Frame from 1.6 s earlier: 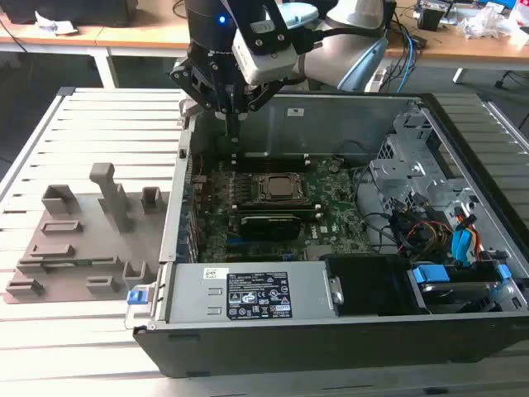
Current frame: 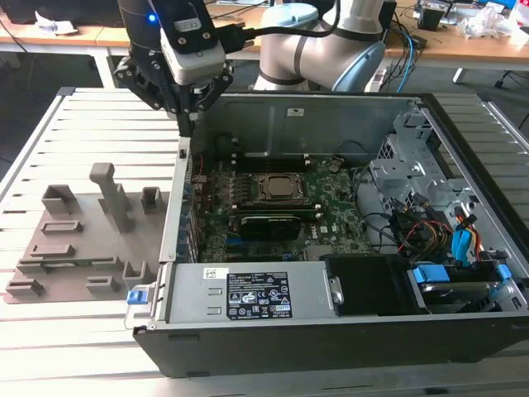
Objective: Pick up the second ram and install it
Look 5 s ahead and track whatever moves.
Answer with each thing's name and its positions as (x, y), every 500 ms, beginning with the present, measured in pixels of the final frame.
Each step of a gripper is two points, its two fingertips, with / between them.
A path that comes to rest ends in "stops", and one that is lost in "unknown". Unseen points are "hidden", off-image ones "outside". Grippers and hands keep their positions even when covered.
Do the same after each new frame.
black robot gripper: (183, 136)/(188, 136) (170, 136)/(176, 136) (157, 136)/(163, 136) (143, 136)/(149, 136) (129, 136)/(135, 136) (115, 136)/(122, 136) (101, 137)/(107, 137) (86, 137)/(93, 137) (71, 138)/(78, 138) (57, 138)/(63, 138) (46, 139)/(52, 139)

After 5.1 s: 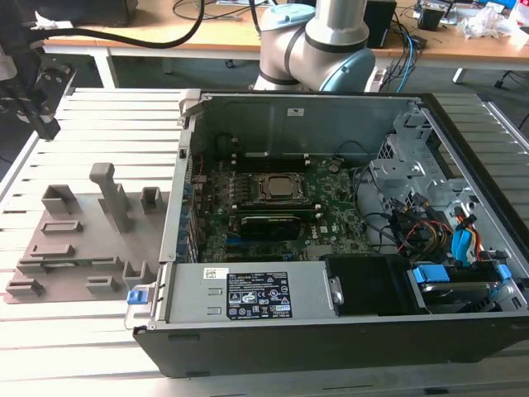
black robot gripper: (45, 139)/(50, 139) (38, 142)/(44, 142) (32, 149)/(38, 149) (26, 158)/(32, 158) stops

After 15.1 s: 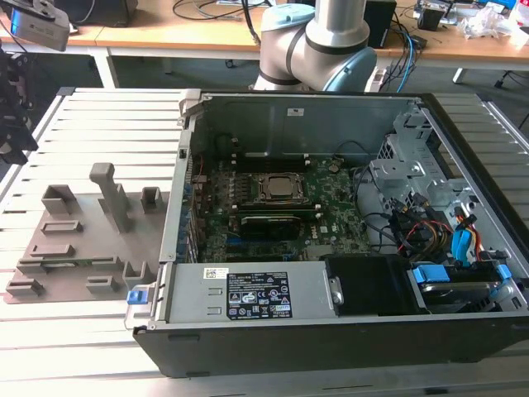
black robot gripper: (21, 164)/(34, 149) (22, 167)/(34, 152) (23, 169)/(35, 154) (25, 172)/(37, 157) (26, 175)/(38, 160) (28, 177)/(39, 162) (29, 179)/(41, 165) (31, 182)/(42, 167) (32, 184)/(44, 169) (34, 186)/(45, 172) (35, 188)/(47, 174)

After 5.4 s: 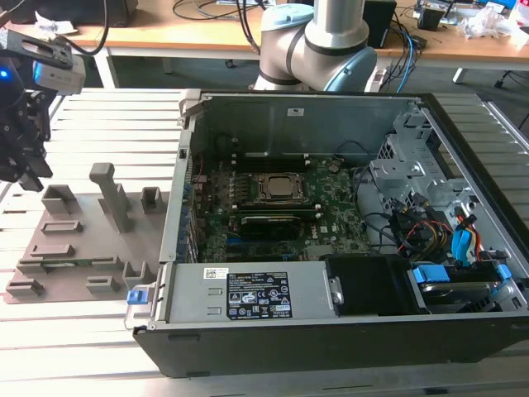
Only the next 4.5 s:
black robot gripper: (36, 190)/(48, 176) (38, 192)/(49, 178) (39, 194)/(50, 180) (41, 197)/(51, 183) (42, 199)/(53, 185) (43, 201)/(54, 187) (45, 203)/(55, 189) (45, 210)/(56, 195) (46, 216)/(56, 202) (47, 222)/(57, 208)

